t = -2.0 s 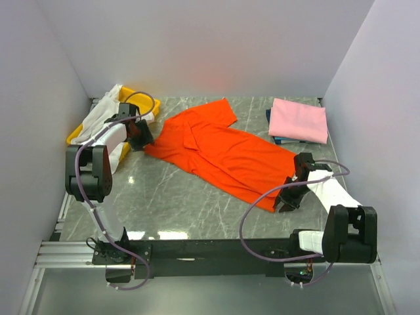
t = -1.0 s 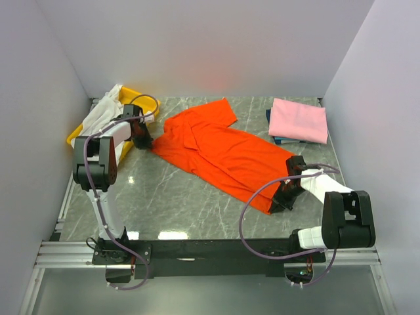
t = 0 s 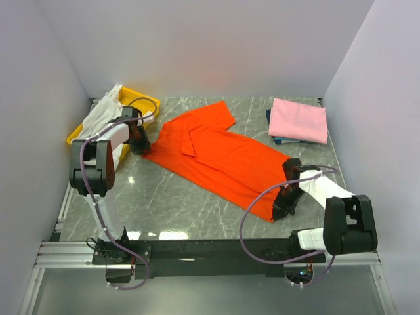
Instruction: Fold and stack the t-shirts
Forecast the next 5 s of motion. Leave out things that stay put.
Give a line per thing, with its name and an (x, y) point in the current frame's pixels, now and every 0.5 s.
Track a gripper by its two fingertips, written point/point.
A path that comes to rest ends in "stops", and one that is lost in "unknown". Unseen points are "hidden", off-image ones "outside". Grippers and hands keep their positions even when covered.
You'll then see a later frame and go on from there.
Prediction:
robot's left gripper: (144, 154)/(150, 151) (150, 147)/(161, 143) (171, 147)/(180, 143) (180, 153)/(187, 150) (186, 152)/(187, 151) (195, 145)/(195, 145) (201, 146)/(204, 145) (207, 144)/(214, 141) (177, 137)/(186, 133) (175, 145)/(184, 140) (175, 144)/(184, 139)
robot's right gripper: (273, 219)/(273, 219) (270, 200)/(277, 205) (260, 194)/(266, 198) (259, 192)/(265, 196) (259, 194)/(265, 198) (259, 198)/(265, 202) (259, 198)/(264, 202) (262, 195)/(268, 199) (278, 194)/(285, 200) (279, 196)/(284, 200) (280, 198)/(281, 198)

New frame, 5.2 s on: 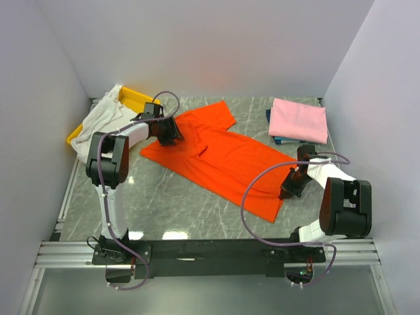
orange t-shirt: (219, 159) (219, 159) (219, 159) (219, 159) (219, 161) (216, 168) (215, 178) (216, 184) (218, 186) (217, 186) (213, 190)
robot's left gripper: (175, 144)/(184, 139) (175, 144)/(183, 139) (175, 143)/(184, 138) (178, 131)/(188, 125) (184, 148)/(193, 142) (176, 160)/(186, 154) (170, 182)/(182, 175) (164, 189)/(176, 181) (172, 168)/(185, 161) (173, 180)/(185, 174) (167, 189)/(179, 182)
robot's right gripper: (280, 198)/(280, 198) (284, 199)/(284, 199) (283, 197)/(287, 200) (268, 175)/(275, 179) (248, 178)/(255, 182) (247, 184)/(253, 188) (250, 196)/(257, 200) (254, 202)/(260, 206) (257, 189)/(265, 193) (263, 184)/(271, 188) (287, 177)/(295, 181)

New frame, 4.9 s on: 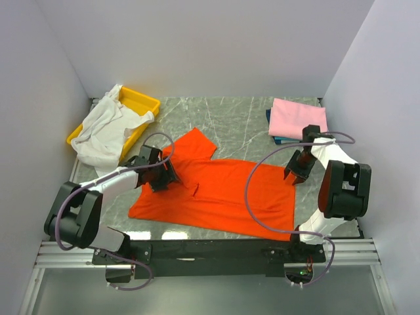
orange t-shirt: (213, 190) (213, 190) (213, 190) (213, 190) (213, 190) (213, 190) (213, 190) (214, 189) (213, 186) (213, 178) (213, 174)
robot's left gripper: (168, 188)/(180, 181) (167, 177)/(180, 170) (178, 141)/(191, 137) (186, 125)/(196, 124) (186, 128)/(195, 127) (190, 128)/(198, 127) (195, 129)/(198, 129) (197, 128)/(197, 128) (194, 123)/(194, 123) (192, 115)/(192, 115) (188, 116)/(188, 116)
robot's right gripper: (285, 179)/(293, 184) (290, 169)/(296, 174) (291, 167)/(296, 170) (292, 171)/(293, 171) (292, 171)/(292, 171) (291, 171)/(291, 171) (291, 171)/(291, 171) (291, 171)/(291, 171) (291, 168)/(291, 168) (291, 158)/(291, 158) (290, 157)/(290, 157)

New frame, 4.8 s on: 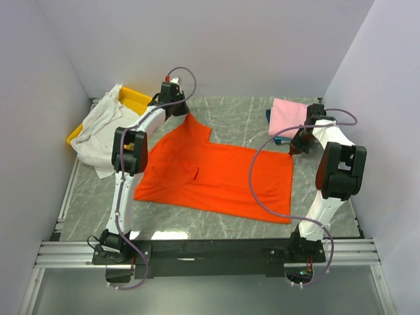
orange t-shirt: (213, 173) (212, 176) (212, 180) (212, 183) stops
robot's left gripper: (190, 112)/(190, 112) (185, 118)/(185, 118) (173, 141)/(173, 141) (165, 152)/(165, 152) (160, 157)/(160, 157) (157, 161)/(157, 161) (161, 175)/(162, 175) (158, 189)/(167, 185) (155, 191)/(164, 186) (158, 192)/(165, 189) (160, 192)/(164, 190)
robot's right gripper: (290, 154)/(290, 154) (289, 165)/(289, 165) (290, 174)/(290, 174) (289, 182)/(289, 182) (290, 187)/(290, 187) (292, 189)/(292, 189) (286, 188)/(297, 196) (242, 159)/(253, 162) (186, 157)/(192, 157) (183, 167)/(190, 166) (181, 170)/(186, 169)

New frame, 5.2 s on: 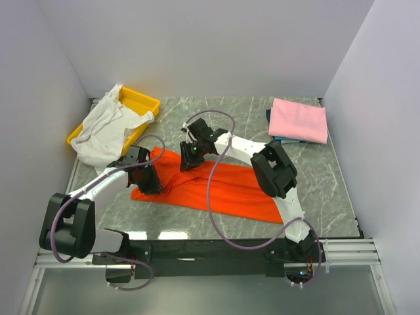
robot's left gripper: (160, 192)/(164, 190) (162, 192)/(162, 192) (162, 193)/(162, 193) (162, 193)/(162, 193) (162, 196)/(163, 195) (161, 187)/(167, 183) (154, 168)/(160, 164) (153, 151)/(159, 146) (154, 153)/(158, 150) stops
robot's right gripper: (181, 171)/(184, 170) (183, 173)/(183, 173) (188, 178)/(188, 178) (191, 184)/(191, 184) (194, 188)/(194, 188) (198, 190)/(202, 189) (188, 185)/(192, 184) (192, 195)/(196, 193) (223, 174)/(228, 174) (281, 171)/(287, 174) (291, 177)/(297, 180)

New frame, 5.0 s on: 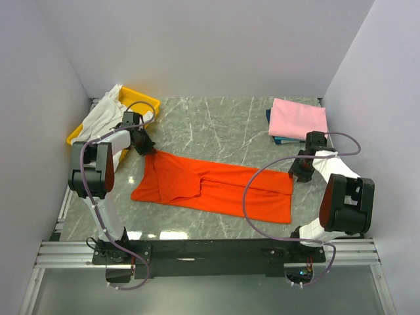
orange t-shirt: (212, 186) (212, 186) (213, 186) (215, 185) (216, 186) (216, 186) (216, 185) (216, 183) (219, 174) (221, 171) (222, 171)
robot's left gripper: (156, 152)/(156, 152) (157, 151)/(157, 151) (157, 151)/(157, 151) (156, 151)/(156, 151) (155, 145)/(160, 142) (165, 131)/(172, 128) (178, 166)/(182, 164) (180, 165)/(183, 164) (189, 142)/(192, 140) (195, 131)/(201, 130) (196, 126)/(203, 124)
robot's right gripper: (291, 176)/(297, 180) (291, 178)/(293, 179) (292, 178)/(292, 178) (295, 179)/(295, 179) (295, 178)/(299, 180) (292, 158)/(298, 161) (241, 170)/(247, 172) (238, 173)/(243, 175) (241, 175)/(247, 177) (244, 175)/(251, 177) (246, 187)/(253, 188)

